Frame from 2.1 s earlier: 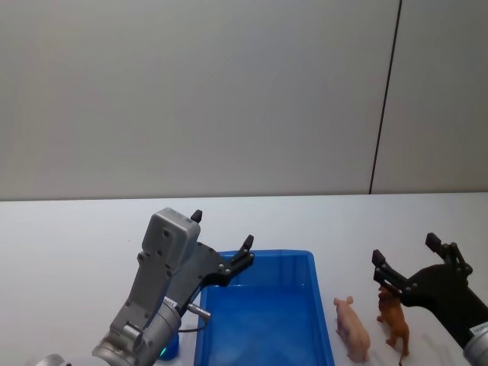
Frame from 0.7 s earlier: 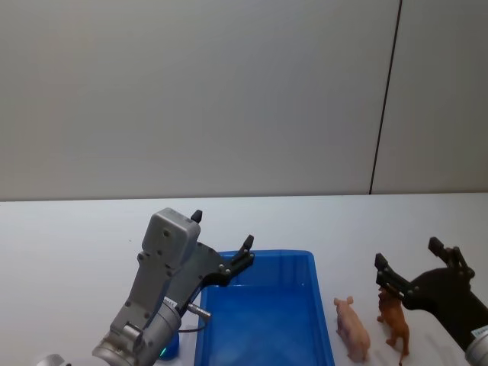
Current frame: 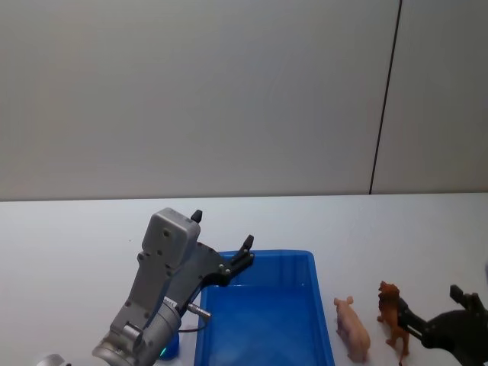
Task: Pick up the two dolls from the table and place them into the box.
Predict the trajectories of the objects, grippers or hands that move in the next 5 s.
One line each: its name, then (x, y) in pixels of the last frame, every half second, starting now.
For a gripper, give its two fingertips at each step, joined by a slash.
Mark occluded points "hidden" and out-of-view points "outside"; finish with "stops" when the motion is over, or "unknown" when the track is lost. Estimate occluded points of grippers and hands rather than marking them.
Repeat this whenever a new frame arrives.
brown toy lion: (393, 317) (393, 317) (394, 316) (394, 308) (386, 291) (365, 272) (323, 270) (255, 310) stops
robot's right gripper: (400, 305)/(450, 291) (388, 329)/(435, 314) (385, 332)/(419, 321) (388, 323)/(402, 318) (382, 304)/(397, 299) (360, 288)/(374, 282) (318, 286)/(333, 277) (285, 304)/(317, 280) (303, 310)/(345, 284) (341, 314)/(385, 293) (363, 331)/(409, 312)

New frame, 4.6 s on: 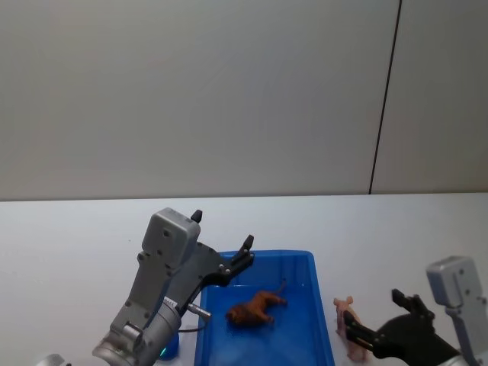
pink toy pig: (352, 329) (352, 329) (352, 329) (352, 329) (349, 315) (345, 300) (317, 307) (273, 329) (258, 361) stops
robot's right gripper: (349, 318)/(395, 297) (363, 333)/(409, 315) (345, 342)/(388, 322) (337, 342)/(373, 325) (346, 337)/(363, 329) (344, 321)/(361, 313) (316, 296)/(332, 287) (279, 293)/(308, 277) (293, 285)/(336, 265) (342, 272)/(389, 258) (363, 268)/(413, 255)

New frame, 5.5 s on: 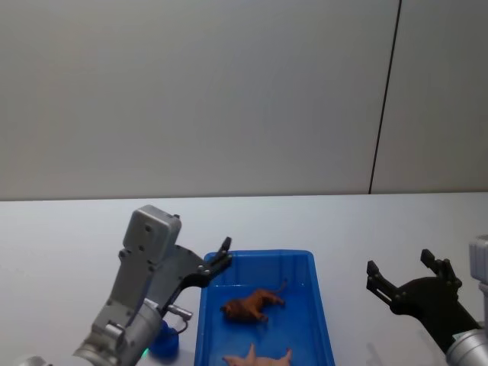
blue toy duck: (162, 340) (162, 340) (162, 340) (161, 340) (160, 340) (159, 340) (162, 328) (166, 294) (181, 289) (204, 309) (227, 329)
robot's left gripper: (175, 219)/(225, 241) (134, 242)/(184, 260) (125, 270)/(171, 288) (125, 293)/(169, 311) (133, 307)/(169, 322) (146, 319)/(162, 325) (154, 313)/(165, 317) (154, 276)/(161, 279) (181, 243)/(185, 245) (221, 236)/(235, 245) (233, 231)/(266, 256)

